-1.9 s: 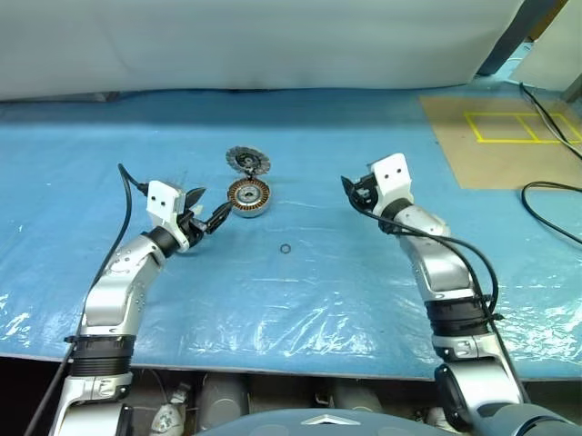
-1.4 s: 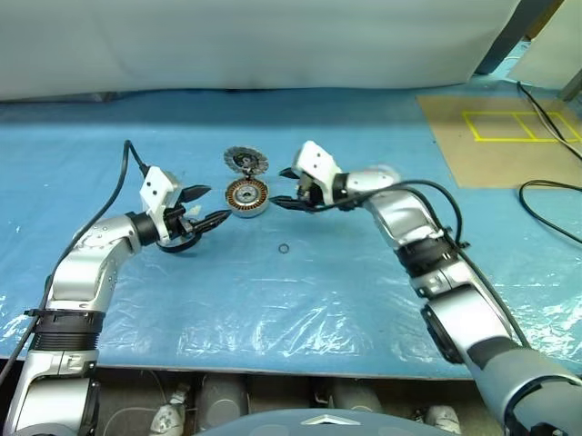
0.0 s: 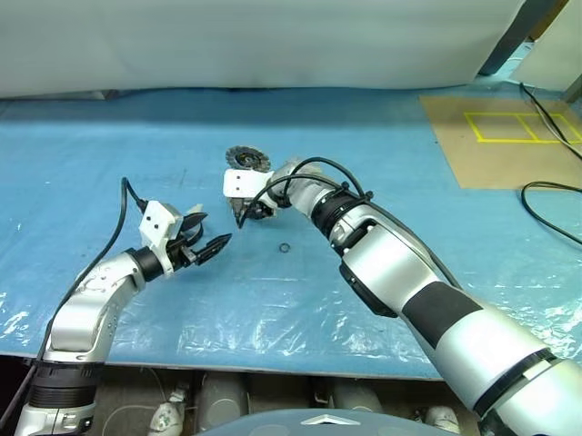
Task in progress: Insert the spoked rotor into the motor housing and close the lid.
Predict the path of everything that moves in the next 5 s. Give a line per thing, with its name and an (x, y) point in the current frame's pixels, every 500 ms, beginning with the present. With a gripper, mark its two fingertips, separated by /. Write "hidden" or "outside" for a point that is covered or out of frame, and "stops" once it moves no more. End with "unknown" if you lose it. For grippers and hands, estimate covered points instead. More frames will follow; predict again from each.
round motor housing with copper coils: (249, 197) (250, 205) (237, 235) (256, 242) (284, 243) (286, 237) (268, 240) (268, 249) (266, 246) (276, 253) (280, 251)
round metal housing lid: (248, 160) (248, 168) (233, 194) (252, 201) (281, 203) (287, 195) (268, 199) (263, 208) (266, 203) (275, 207) (278, 213)
spoked rotor with black rim: (181, 234) (181, 234) (181, 234) (189, 233) (199, 230) (187, 233) stops
right gripper: (246, 212)/(251, 193) (250, 220)/(253, 201) (241, 250)/(242, 231) (261, 258)/(261, 239) (289, 259)/(288, 240) (293, 253)/(291, 233) (277, 259)/(272, 237) (279, 269)/(272, 246) (276, 264)/(269, 243) (285, 271)/(280, 249) (292, 271)/(293, 240)

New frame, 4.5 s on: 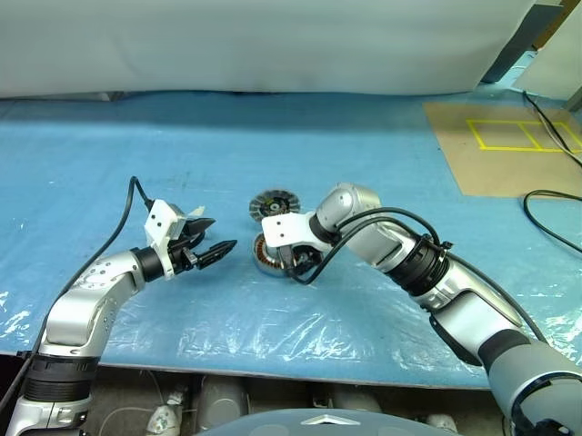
small dark ring washer: hidden hidden hidden (311, 237) (310, 237) (308, 237) (312, 238) (320, 241) (294, 242) (282, 244) (278, 245)
left gripper: (216, 221)/(237, 241) (216, 221)/(237, 241) (216, 218)/(237, 239) (217, 212)/(239, 234) (218, 212)/(240, 233) (219, 215)/(241, 236) (223, 214)/(243, 235) (225, 215)/(245, 237) (231, 223)/(249, 250) (238, 239)/(252, 272) (243, 244)/(256, 279)
right gripper: (285, 271)/(280, 249) (292, 271)/(293, 240) (307, 258)/(317, 229) (315, 252)/(330, 227) (309, 251)/(324, 227) (303, 249)/(314, 226) (308, 242)/(313, 234) (316, 245)/(321, 236) (291, 247)/(295, 237) (279, 249)/(281, 240) (275, 249)/(276, 241)

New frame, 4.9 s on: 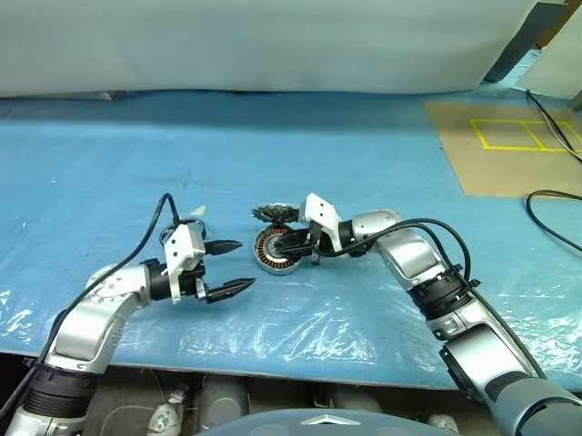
right gripper: (275, 250)/(276, 242) (277, 247)/(280, 237) (276, 247)/(277, 240) (276, 253)/(280, 237) (276, 259)/(282, 233) (275, 251)/(279, 235) (273, 244)/(275, 236) (270, 242)/(271, 237) (268, 233)/(270, 229) (266, 229)/(269, 225) (269, 233)/(271, 229)

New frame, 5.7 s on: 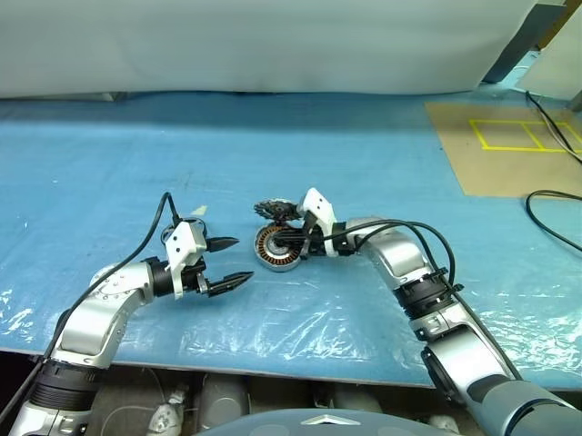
left gripper: (239, 240)/(254, 272) (221, 221)/(234, 253) (198, 197)/(209, 229) (193, 201)/(192, 232) (196, 210)/(191, 241) (196, 211)/(191, 240) (195, 213)/(192, 237) (195, 215)/(193, 233) (193, 219)/(190, 236) (191, 225)/(187, 245) (192, 228)/(189, 245)
right gripper: (272, 239)/(274, 234) (288, 240)/(291, 237) (308, 249)/(311, 245) (318, 255)/(321, 252) (324, 258)/(326, 255) stops

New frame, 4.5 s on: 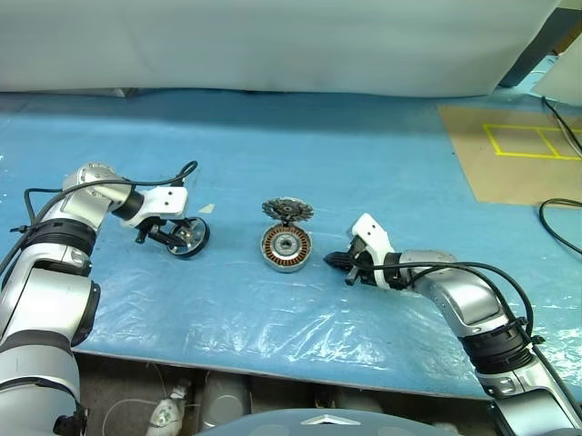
spoked rotor with black rim: (187, 237) (190, 239) (216, 241) (262, 241) (270, 239) (276, 238) (284, 239) (289, 242) (287, 242) (282, 241) (280, 241)
left gripper: (191, 225)/(186, 245) (192, 227)/(189, 245) (216, 230)/(213, 247) (258, 231)/(256, 248) (267, 229)/(264, 247) (273, 228)/(269, 245) (274, 227)/(268, 254) (276, 222)/(274, 251) (254, 240)/(262, 264) (251, 236)/(261, 259) (248, 221)/(258, 244)
right gripper: (323, 260)/(326, 256) (325, 260)/(328, 256) (327, 259)/(329, 255) (331, 258)/(333, 254) (332, 259)/(335, 255) (334, 259)/(337, 256) (334, 260)/(337, 256) (332, 262)/(335, 259) (297, 242)/(299, 238) (287, 240)/(288, 236) (283, 237)/(285, 233)

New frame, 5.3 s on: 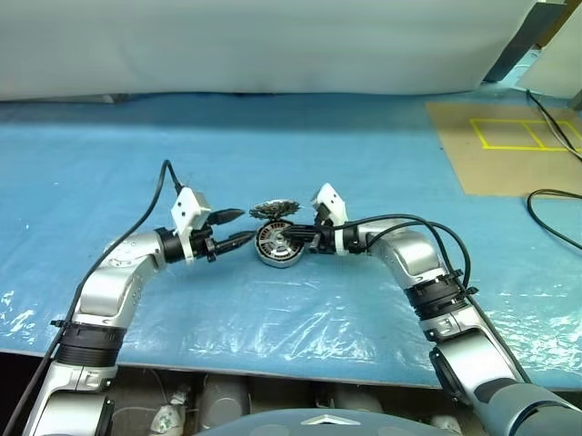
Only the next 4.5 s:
round metal housing lid: (275, 209) (276, 206) (282, 206) (287, 207) (289, 223) (290, 233) (289, 235) stops
left gripper: (246, 212)/(256, 233) (248, 183)/(255, 193) (265, 171)/(266, 174) (292, 191)/(294, 194) (301, 215)/(303, 219) (301, 228)/(302, 232) (296, 226)/(297, 230) (286, 218)/(288, 221) (279, 219)/(280, 222) (271, 220)/(273, 224)
right gripper: (281, 234)/(283, 231) (298, 238)/(300, 234) (325, 253)/(327, 249) (329, 259)/(331, 255) (327, 252)/(329, 248) (325, 245)/(327, 242) (321, 236)/(324, 233) (314, 231)/(316, 227) (311, 231)/(316, 223) (309, 232)/(317, 218)

